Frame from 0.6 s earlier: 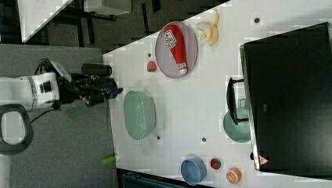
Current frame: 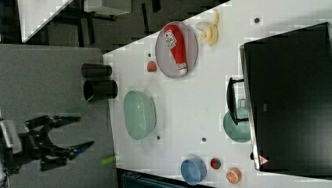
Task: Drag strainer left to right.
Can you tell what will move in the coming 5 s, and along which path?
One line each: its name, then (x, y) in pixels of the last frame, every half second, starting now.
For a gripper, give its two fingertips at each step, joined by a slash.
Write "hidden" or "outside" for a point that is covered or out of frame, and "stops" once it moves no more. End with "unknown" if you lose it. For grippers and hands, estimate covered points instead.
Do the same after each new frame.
green oval strainer: (140, 115) (140, 115) (140, 115) (140, 115) (140, 115) (142, 115) (149, 116) (156, 116) (167, 113) (180, 110) (187, 109)
black robot gripper: (81, 118)/(94, 142) (96, 117)/(105, 137) (111, 115)/(116, 132) (128, 112)/(131, 129) (139, 108)/(141, 126) (145, 104)/(148, 124) (153, 105)/(155, 125) (160, 105)/(162, 126) (174, 102)/(175, 125) (188, 98)/(189, 123) (196, 95)/(196, 121)

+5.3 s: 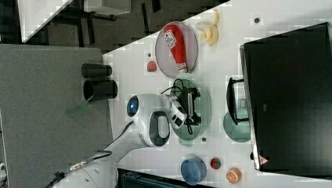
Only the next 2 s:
green oval strainer: (190, 109) (194, 109) (198, 110) stops
black robot gripper: (200, 94)/(201, 120) (194, 89)/(198, 113) (178, 87)/(186, 110) (131, 92)/(140, 116) (107, 95)/(116, 119)

